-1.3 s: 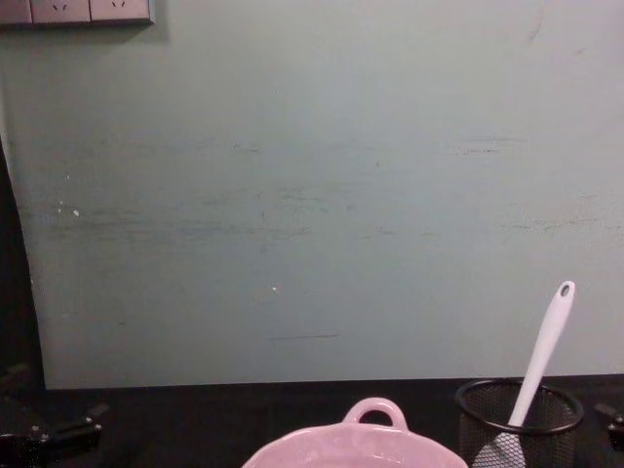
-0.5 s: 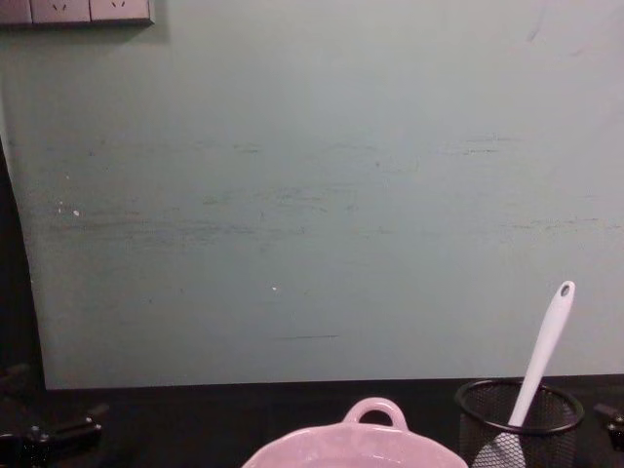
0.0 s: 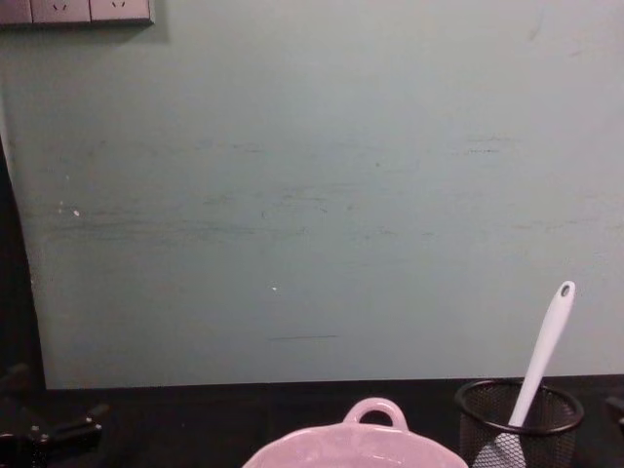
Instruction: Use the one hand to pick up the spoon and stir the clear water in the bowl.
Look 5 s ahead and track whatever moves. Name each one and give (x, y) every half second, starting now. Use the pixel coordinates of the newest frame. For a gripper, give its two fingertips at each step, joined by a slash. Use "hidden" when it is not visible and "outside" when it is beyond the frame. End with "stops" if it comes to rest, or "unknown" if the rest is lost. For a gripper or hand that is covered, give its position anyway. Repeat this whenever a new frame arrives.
white silicone spatula: (527, 395) (527, 395) (527, 395) (527, 395) (527, 395) (527, 395) (528, 361) (527, 313) (522, 254) (521, 243) (456, 248)
robot's right gripper: (620, 407)/outside (599, 364)/outside (525, 331)/(593, 330) (520, 302)/(578, 325) (523, 294)/(561, 320) (533, 303)/(546, 312) (533, 270)/(541, 273) (503, 201)/(511, 201) (492, 142)/(500, 141) (492, 145)/(500, 144) (438, 139)/(446, 138)

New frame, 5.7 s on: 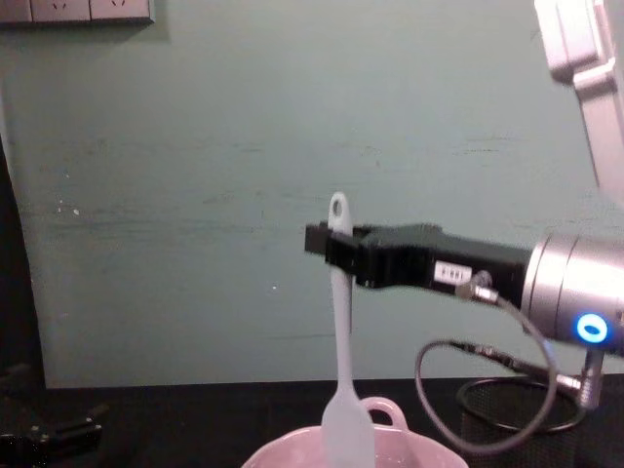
white silicone spatula: (344, 341) (319, 402) (342, 386) (366, 371) (365, 390) (359, 389) (350, 374) (351, 365) (372, 384) (325, 400) (322, 380)
robot's right gripper: (313, 237)/(322, 235) (286, 299)/(295, 294) (274, 285)/(283, 282) (337, 277)/(346, 275) (354, 293)/(362, 290) (285, 299)/(295, 295) (271, 279)/(280, 276) (335, 270)/(343, 267) (353, 282)/(362, 279) (281, 299)/(290, 296) (269, 283)/(278, 280)

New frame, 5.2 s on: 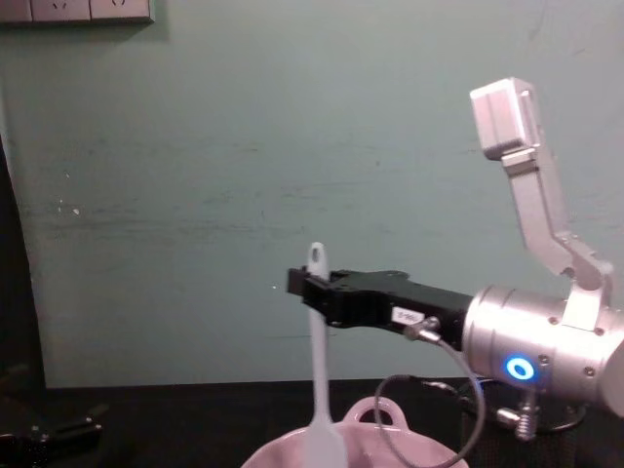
white silicone spatula: (321, 371) (390, 371) (383, 390) (305, 401) (315, 380) (369, 378) (361, 398) (308, 404) (304, 377) (349, 369) (342, 388)
robot's right gripper: (296, 278)/(304, 276) (363, 278)/(371, 276) (357, 289)/(366, 286) (278, 299)/(288, 296) (289, 282)/(298, 279) (350, 282)/(359, 279) (334, 300)/(343, 296) (271, 299)/(280, 296) (277, 279)/(286, 277) (340, 273)/(349, 271) (357, 288)/(365, 285)

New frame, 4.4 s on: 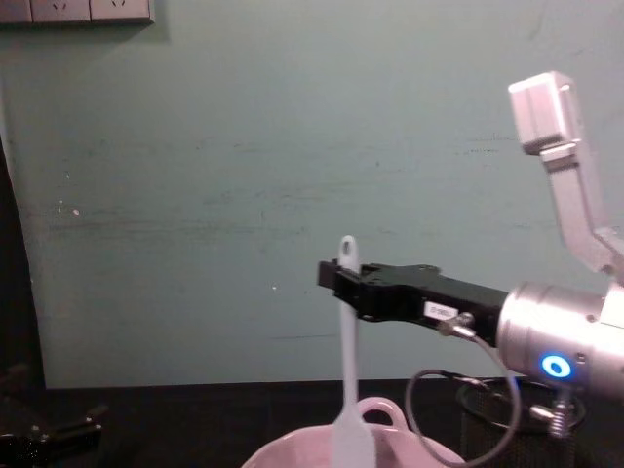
white silicone spatula: (350, 366) (344, 384) (327, 396) (293, 381) (346, 368) (359, 385) (323, 393) (321, 371) (351, 335) (362, 265) (375, 224)
robot's right gripper: (326, 271)/(335, 269) (361, 286)/(369, 284) (293, 298)/(303, 295) (261, 281)/(271, 278) (325, 270)/(334, 268) (344, 287)/(353, 284) (289, 297)/(299, 294) (284, 288)/(294, 284) (326, 235)/(335, 232) (339, 159)/(349, 157) (344, 119)/(353, 118)

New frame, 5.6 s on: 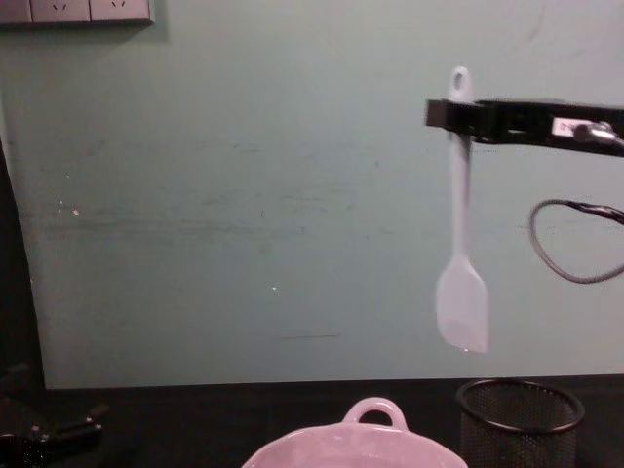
white silicone spatula: (461, 210) (499, 292) (499, 358) (510, 381) (517, 384) (520, 386) (524, 389) (532, 394) stops
robot's right gripper: (436, 113)/(445, 112) (480, 194)/(488, 194) (484, 267)/(492, 267) (501, 290)/(509, 292) (515, 289)/(523, 291) (522, 279)/(530, 282) (527, 295)/(534, 299) (525, 311)/(548, 324) (557, 367)/(602, 403) (610, 387)/outside (584, 389)/outside

